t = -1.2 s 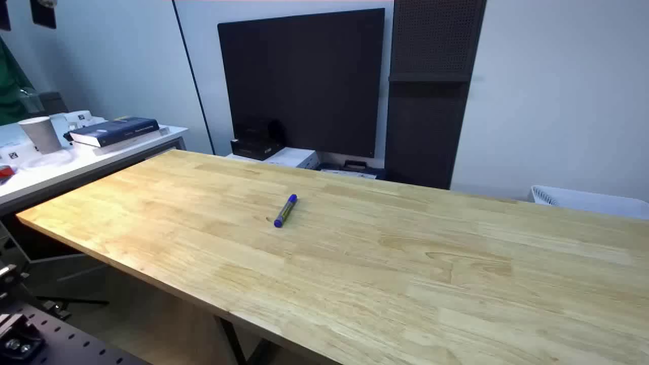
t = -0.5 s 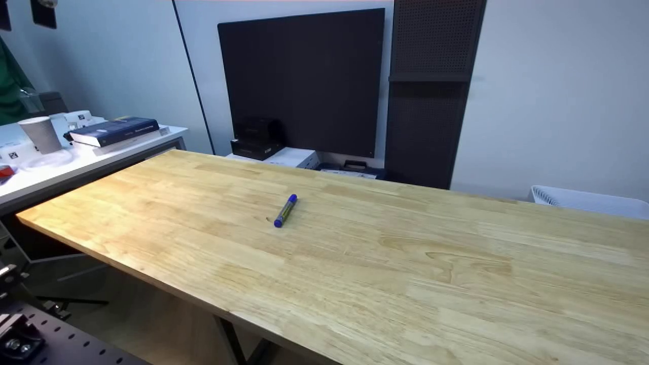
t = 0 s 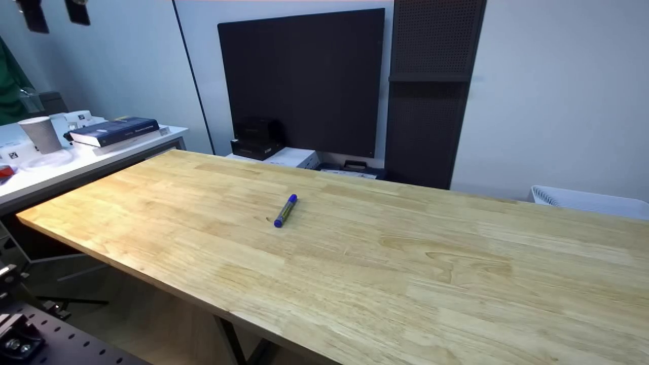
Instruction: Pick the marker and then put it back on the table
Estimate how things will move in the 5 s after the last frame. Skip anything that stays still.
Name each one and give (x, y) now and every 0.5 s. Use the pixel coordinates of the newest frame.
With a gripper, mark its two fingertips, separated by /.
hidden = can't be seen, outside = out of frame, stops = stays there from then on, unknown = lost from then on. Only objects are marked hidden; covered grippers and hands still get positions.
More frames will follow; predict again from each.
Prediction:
gripper: (83, 21)/(44, 29) (211, 19)/(179, 34) (214, 20)/(179, 36) (270, 54)/(228, 56) (278, 110)/(237, 103) (294, 126)/(254, 122) (295, 172)/(259, 168) (291, 183)/(255, 180) (299, 203)/(263, 200) (306, 213)/(273, 209) (304, 210)/(284, 208)

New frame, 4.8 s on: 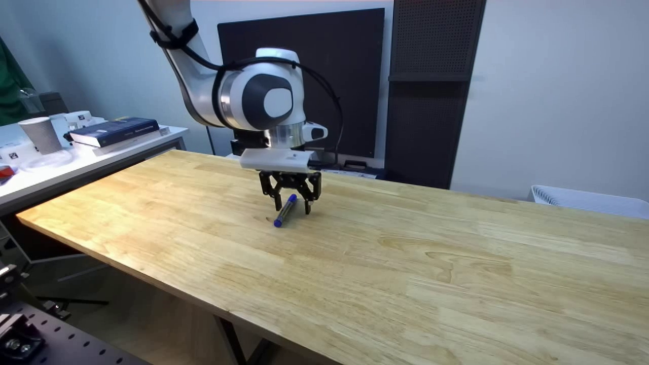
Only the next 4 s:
blue-capped marker: (286, 211) (291, 212) (288, 210) (276, 191) (261, 182) (257, 191) (264, 203) (259, 206) (255, 205)
gripper: (307, 212)/(280, 210) (299, 209)/(289, 208) (293, 207)/(286, 206) (283, 185)/(276, 184) (268, 177)/(260, 175) (262, 191)/(255, 189) (271, 200)/(264, 199) (274, 198)/(253, 196) (267, 194)/(236, 189)

